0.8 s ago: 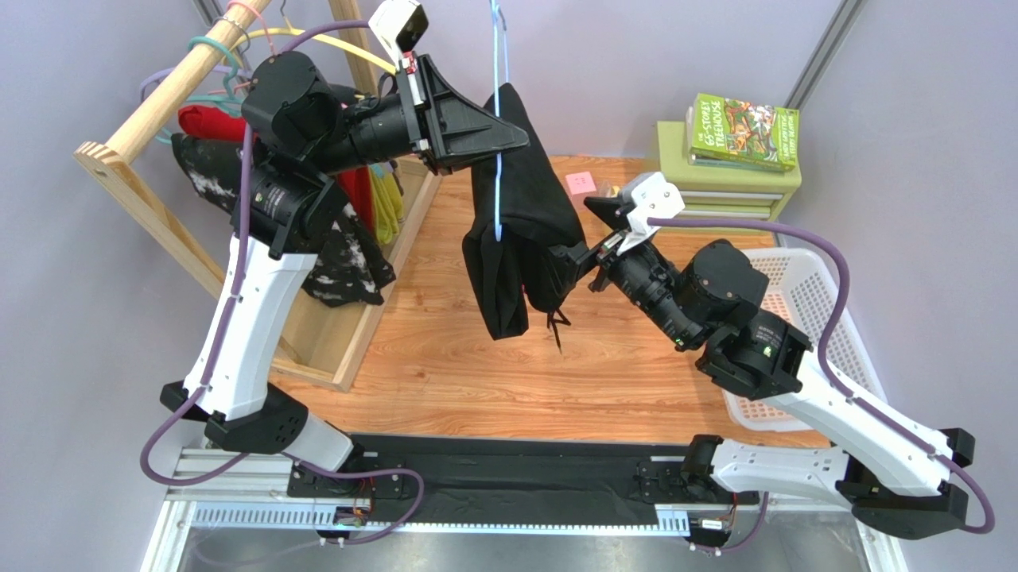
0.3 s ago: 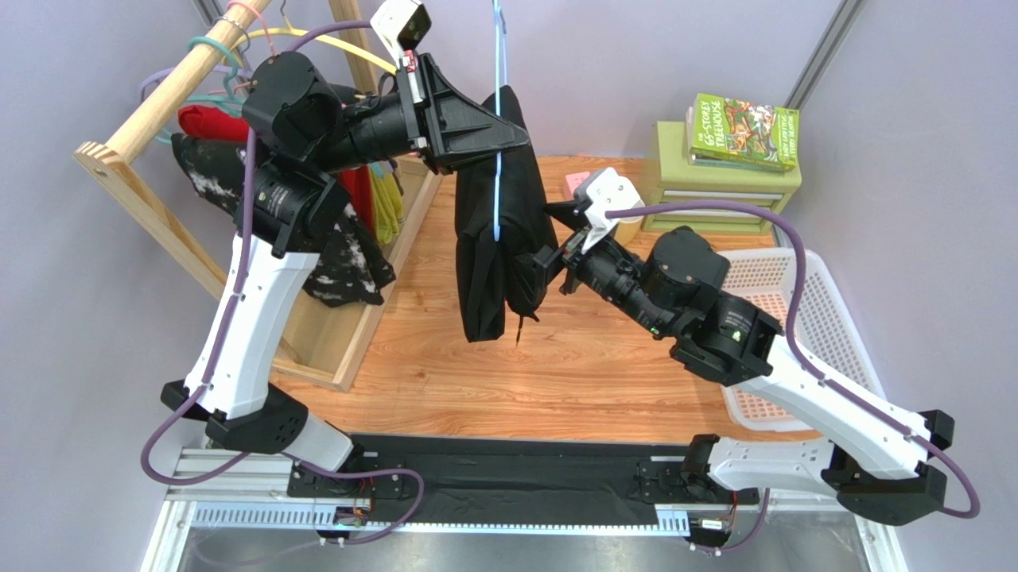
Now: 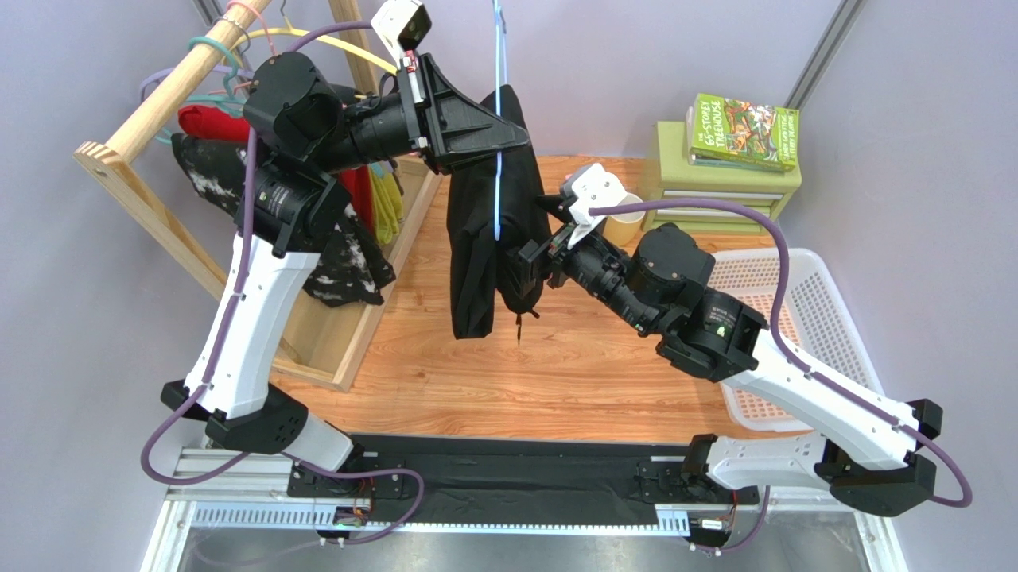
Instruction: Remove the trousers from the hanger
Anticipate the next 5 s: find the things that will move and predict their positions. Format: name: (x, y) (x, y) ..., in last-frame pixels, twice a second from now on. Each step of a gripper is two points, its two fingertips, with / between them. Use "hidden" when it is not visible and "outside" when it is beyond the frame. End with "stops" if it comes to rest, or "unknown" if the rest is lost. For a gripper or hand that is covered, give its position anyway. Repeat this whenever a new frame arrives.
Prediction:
black trousers: (496, 214) (501, 207) (515, 203) (540, 194) (564, 158) (584, 133) (640, 184) (755, 272) (801, 315) (771, 319) (763, 316)
light blue wire hanger: (498, 98) (496, 102) (489, 110) (500, 119) (506, 141) (497, 175) (488, 199) (495, 235) (493, 265) (490, 265) (507, 253)
robot's left gripper: (526, 137)/(526, 137) (525, 143)/(525, 143) (511, 156)/(511, 156) (493, 178)/(493, 178) (492, 215)/(492, 215) (478, 242)/(478, 242) (471, 250)/(471, 250) (480, 309)/(480, 309) (441, 344)/(441, 344) (436, 339)/(436, 339) (466, 321)/(466, 321)
robot's right gripper: (488, 242)/(533, 205) (490, 191)/(527, 167) (515, 166)/(515, 166) (563, 149)/(563, 149) (582, 94)/(582, 94) (607, 56)/(607, 56) (668, 107)/(668, 107) (828, 217)/(828, 217) (846, 274)/(846, 274) (777, 304)/(780, 305) (746, 240)/(796, 268)

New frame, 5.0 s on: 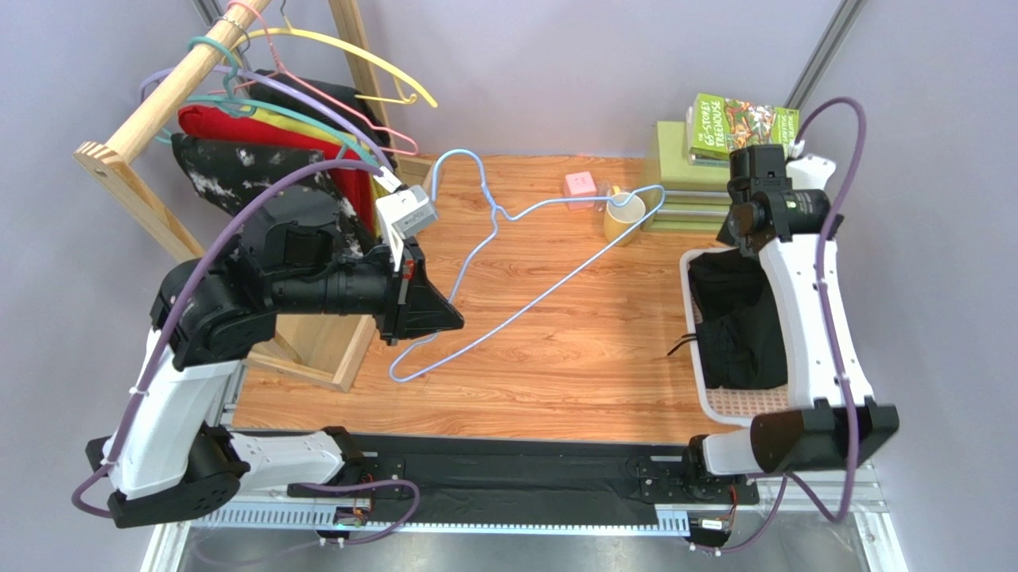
light blue wire hanger: (507, 253) (493, 306) (467, 354) (468, 364) (465, 346) (424, 281) (348, 203) (255, 160) (227, 190) (214, 202) (216, 211)
robot's left gripper: (466, 321)/(466, 321) (470, 345)/(470, 345) (419, 415)/(419, 415) (422, 423)/(422, 423) (416, 387)/(424, 406) (334, 325)/(357, 338) (321, 349)/(339, 357) (309, 360)/(324, 367) (308, 367)/(322, 374) (318, 372)/(331, 380) (357, 367)/(373, 377)
robot's right gripper: (746, 240)/(796, 268) (676, 215)/(729, 223) (594, 305)/(601, 293) (593, 346)/(588, 339) (585, 335)/(585, 335) (566, 293)/(566, 293) (430, 228)/(430, 228) (333, 197)/(333, 197) (315, 232)/(315, 232) (319, 273)/(347, 237) (441, 275)/(489, 247)

